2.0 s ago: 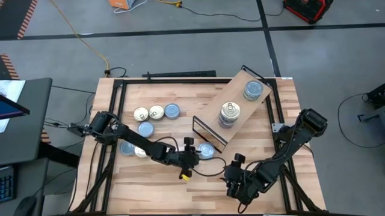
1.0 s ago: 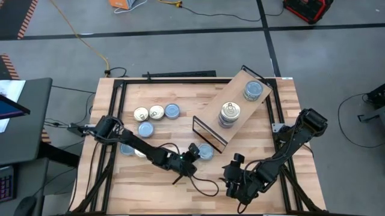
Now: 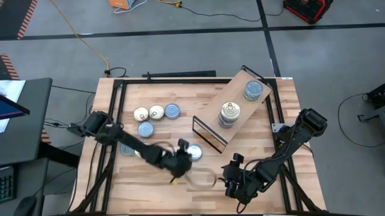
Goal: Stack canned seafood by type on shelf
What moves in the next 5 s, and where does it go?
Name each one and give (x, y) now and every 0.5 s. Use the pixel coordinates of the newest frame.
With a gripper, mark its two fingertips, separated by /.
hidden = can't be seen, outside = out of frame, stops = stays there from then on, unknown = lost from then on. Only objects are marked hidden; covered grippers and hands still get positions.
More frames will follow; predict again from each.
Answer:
blue-lidded can: (194, 152) (193, 150) (193, 148) (196, 153) (196, 155) (195, 155) (195, 154) (195, 153) (199, 155) stops
robot's left gripper: (191, 156)/(191, 157) (188, 144)/(186, 149) (187, 134)/(186, 137) (190, 146)/(188, 149) (190, 152)/(189, 155) (189, 154)/(188, 156) (192, 160)/(191, 163) (189, 156)/(188, 159) (187, 156)/(186, 159) (187, 152)/(185, 161) (190, 148)/(187, 158)
robot's right gripper: (218, 178)/(221, 167) (207, 172)/(210, 162) (202, 170)/(204, 160) (201, 163)/(204, 154) (199, 161)/(203, 152) (195, 158)/(199, 148) (193, 157)/(197, 147) (194, 158)/(198, 148) (200, 160)/(205, 150) (202, 167)/(207, 155) (201, 174)/(206, 162)

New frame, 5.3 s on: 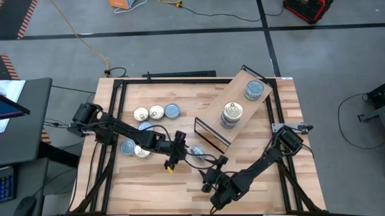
blue-lidded can: (199, 154) (199, 154) (199, 154) (202, 156) (210, 141) hidden hidden hidden hidden (258, 89) (256, 89)
robot's left gripper: (188, 148)/(185, 157) (189, 143)/(185, 152) (191, 148)/(186, 156) (191, 148)/(186, 156) (193, 149)/(187, 159) (194, 141)/(191, 152) (192, 132)/(192, 142) (192, 125)/(192, 135) stops
robot's right gripper: (199, 169)/(205, 158) (198, 162)/(206, 152) (197, 158)/(205, 149) (200, 159)/(203, 154) (210, 149)/(213, 141) (233, 102)/(238, 95) (254, 88)/(258, 82) (257, 88)/(260, 81) (257, 89)/(259, 83) (259, 92)/(262, 86) (254, 95)/(258, 86)

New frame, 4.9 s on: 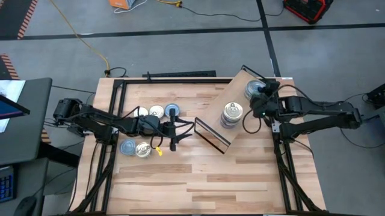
silver pull-tab can: (156, 113) (156, 113) (156, 113) (156, 113) (156, 113) (156, 113) hidden (163, 128) (166, 142) (172, 147) (178, 152)
robot's left gripper: (192, 124)/(192, 135) (192, 126)/(191, 137) (192, 127)/(191, 138) (192, 128)/(191, 139) (179, 123)/(179, 133) (164, 120)/(166, 128) (157, 108)/(160, 116) (163, 127)/(163, 135) (170, 142)/(168, 151) (164, 134)/(164, 143) (177, 148)/(176, 157)
robot's right gripper: (255, 95)/(259, 87) (254, 93)/(259, 83) (253, 93)/(258, 83) (259, 95)/(263, 84) (241, 113)/(244, 100) (217, 150)/(218, 135) (208, 163)/(209, 149) (206, 166)/(207, 152) (207, 168)/(208, 154) (203, 174)/(204, 159) (206, 182)/(207, 167)

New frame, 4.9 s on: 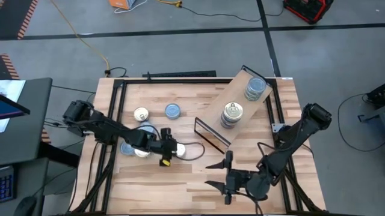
silver pull-tab can: (177, 150) (179, 158) (180, 160) (181, 157) (179, 162) (185, 168) (190, 171) (190, 172) (192, 171) (197, 166) (204, 158)
robot's left gripper: (174, 144)/(174, 154) (183, 156)/(181, 166) (179, 162)/(176, 169) (177, 163)/(176, 165) (175, 168)/(175, 168) (177, 176)/(177, 176) (191, 166)/(188, 178) (186, 162)/(181, 175) (189, 167)/(186, 174) (191, 158)/(188, 166) (194, 155)/(193, 164)
robot's right gripper: (205, 181)/(206, 166) (207, 179)/(209, 164) (207, 178)/(209, 163) (207, 178)/(209, 163) (207, 178)/(209, 163) (207, 178)/(209, 163) (213, 177)/(215, 163) (216, 180)/(217, 165) (216, 180)/(218, 165) (220, 183)/(221, 169) (212, 172)/(214, 158)

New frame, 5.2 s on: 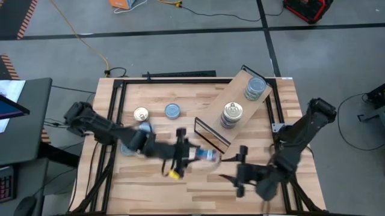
silver pull-tab can: (207, 154) (214, 132) (222, 105) (226, 102) (229, 105) (232, 109) stops
robot's left gripper: (200, 149)/(199, 159) (208, 130)/(207, 140) (214, 99)/(214, 104) (225, 102)/(224, 106) (226, 103)/(226, 107) (227, 103)/(226, 108) (227, 98)/(226, 105) (218, 94)/(215, 108) (187, 110)/(186, 122) (169, 114)/(169, 124) (173, 115)/(171, 124)
robot's right gripper: (218, 173)/(220, 158) (230, 152)/(232, 138) (243, 121)/(248, 108) (244, 115)/(250, 102) (251, 110)/(257, 97) (251, 110)/(256, 98) (251, 110)/(256, 98) (245, 118)/(250, 105) (227, 148)/(230, 133) (214, 163)/(217, 148) (210, 166)/(213, 152)

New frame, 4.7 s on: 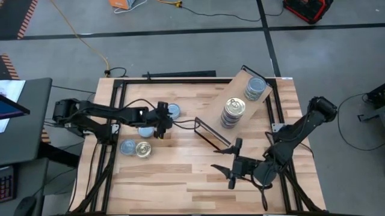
blue-lidded can: (172, 111) (173, 112) (174, 127) (174, 153) (174, 153) (174, 153) (177, 155) (183, 156) (184, 154) (185, 152) (186, 151)
robot's left gripper: (172, 114)/(171, 124) (172, 118)/(170, 126) (172, 135)/(170, 140) (173, 159)/(171, 163) (174, 162)/(172, 166) (173, 157)/(170, 162) (170, 161)/(170, 161) (171, 165)/(171, 165) (179, 160)/(177, 164) (180, 155)/(177, 159) (178, 156)/(177, 156)

